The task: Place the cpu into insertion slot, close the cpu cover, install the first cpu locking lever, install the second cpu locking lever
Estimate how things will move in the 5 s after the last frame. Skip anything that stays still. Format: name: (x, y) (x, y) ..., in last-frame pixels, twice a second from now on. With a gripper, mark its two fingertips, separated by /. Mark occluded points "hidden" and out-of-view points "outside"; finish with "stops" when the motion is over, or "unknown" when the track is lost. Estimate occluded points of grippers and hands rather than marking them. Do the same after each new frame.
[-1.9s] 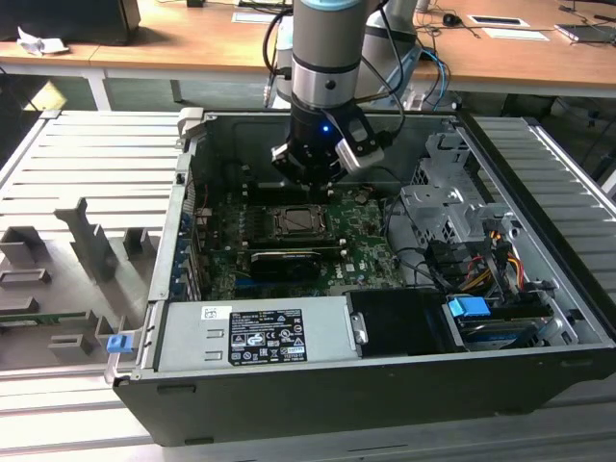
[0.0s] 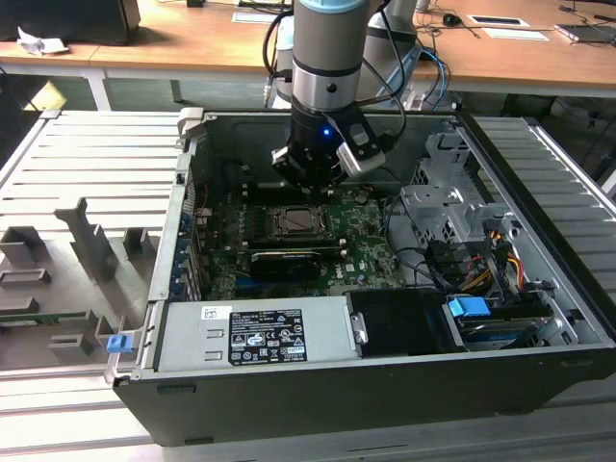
gripper: (313, 206)/(313, 206) (314, 208)/(313, 208) (315, 212)/(314, 212) (315, 211)/(315, 211) (316, 215)/(315, 215) (316, 215)/(315, 215) (315, 212)/(315, 212) (315, 213)/(315, 213) (314, 214)/(314, 214) (314, 214)/(313, 215) (314, 222)/(314, 222)

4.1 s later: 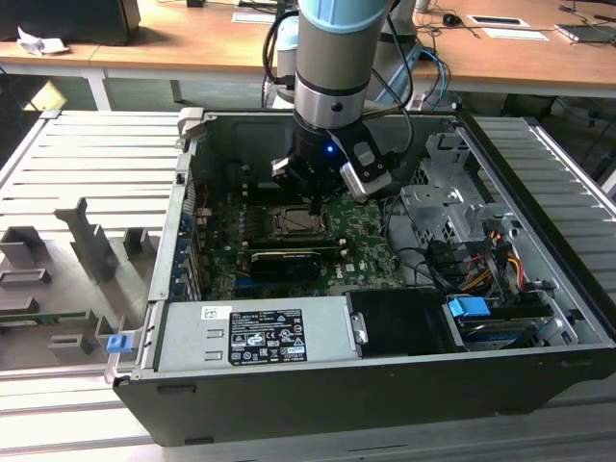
gripper: (314, 214)/(314, 214) (314, 216)/(313, 216) (314, 222)/(313, 222) (311, 225)/(311, 225) (305, 227)/(305, 227) (294, 230)/(293, 230) (290, 235)/(290, 235) (286, 235)/(285, 235) (282, 238)/(282, 238) (277, 238)/(276, 238) (276, 240)/(275, 240)

